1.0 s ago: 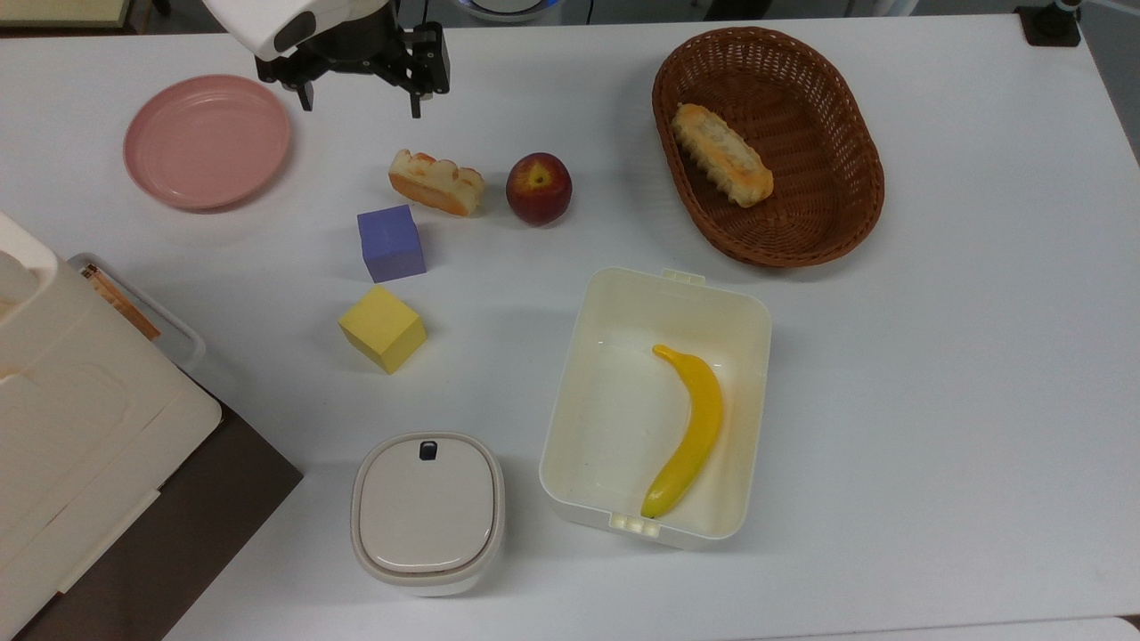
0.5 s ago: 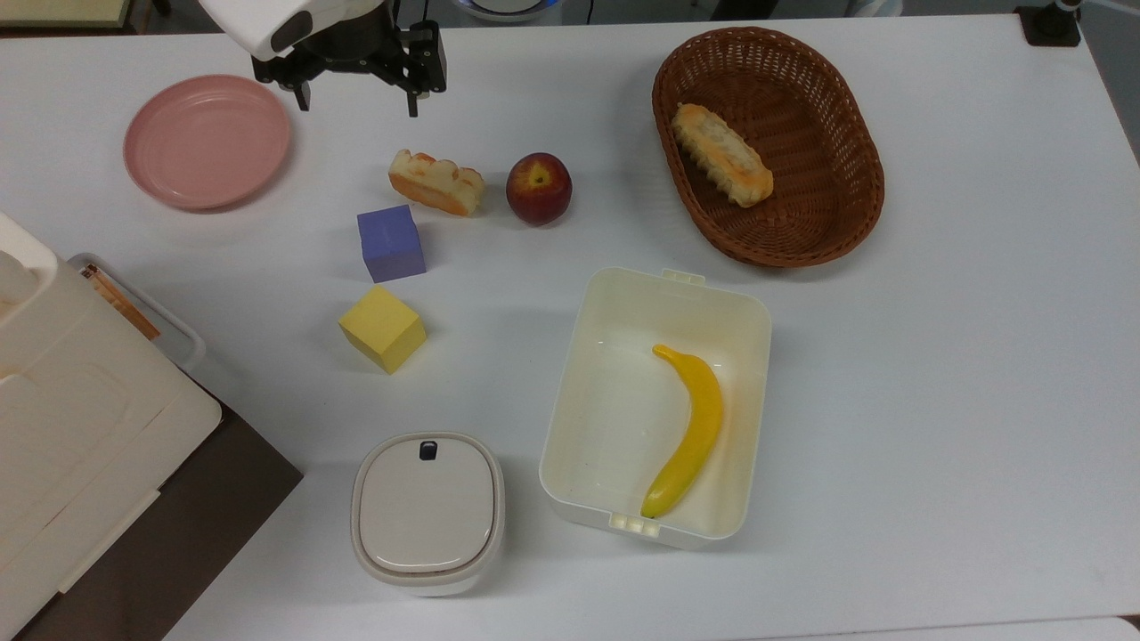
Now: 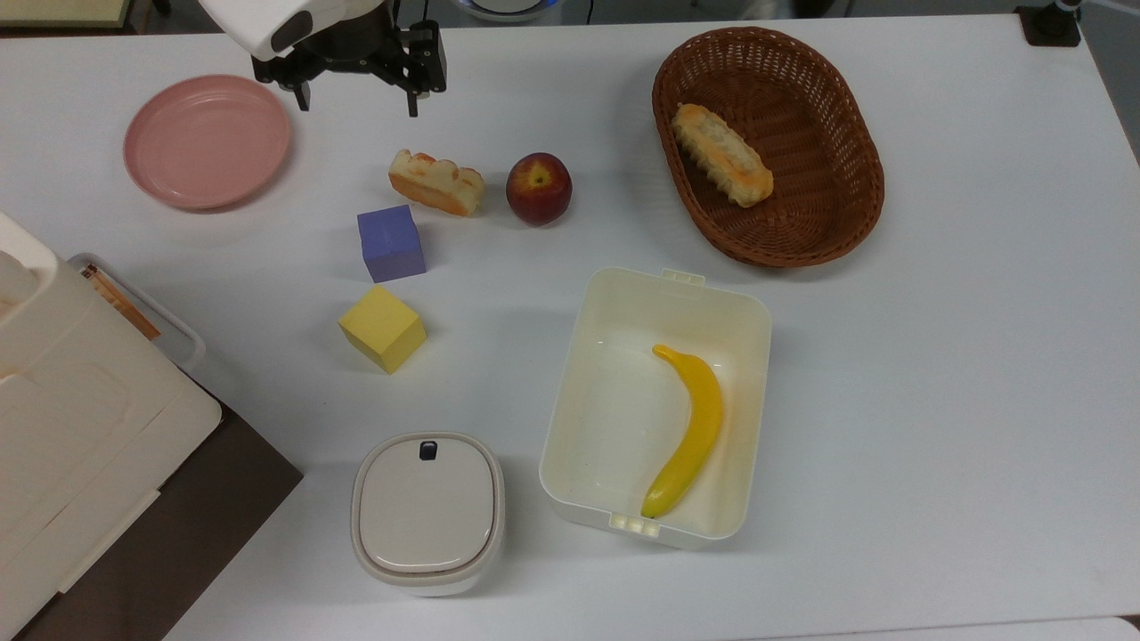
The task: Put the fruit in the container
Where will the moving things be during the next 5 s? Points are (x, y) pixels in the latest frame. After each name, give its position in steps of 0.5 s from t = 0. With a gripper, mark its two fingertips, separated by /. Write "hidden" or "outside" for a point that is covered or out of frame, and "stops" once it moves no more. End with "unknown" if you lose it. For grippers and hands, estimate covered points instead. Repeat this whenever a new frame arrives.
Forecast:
red apple: (538, 187) (538, 187) (538, 187) (538, 187) (538, 187) (538, 187) (538, 187) (536, 188) (538, 189) (573, 233) (615, 314)
gripper: (312, 101)/(410, 108) (312, 102)/(410, 108) (314, 102)/(412, 105) (343, 101)/(438, 98) (420, 119)/(506, 107) (485, 161)/(560, 140) (506, 186)/(575, 164) (506, 189)/(560, 172) (504, 191)/(562, 176) (527, 181)/(597, 175) (590, 277)/(666, 291)

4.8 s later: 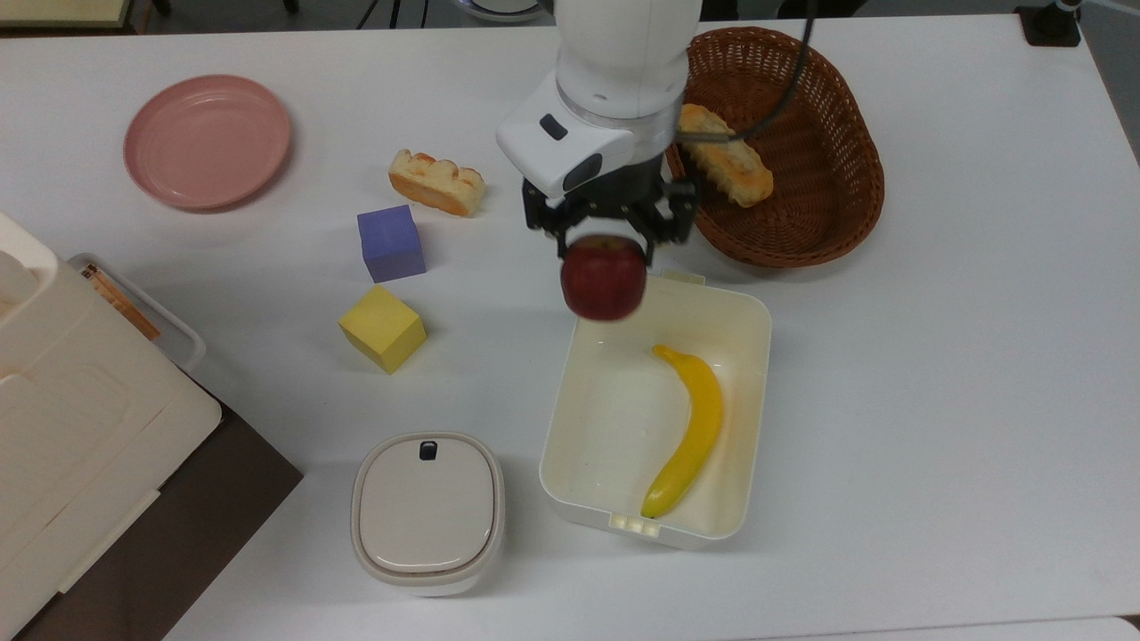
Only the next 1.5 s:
red apple: (604, 278) (626, 361) (618, 436) (611, 497)
yellow banana: (691, 431) (690, 432) (678, 442) (668, 450)
gripper: (563, 245)/(639, 252) (594, 275)/(687, 295) (569, 267)/(662, 288) (467, 200)/(559, 209)

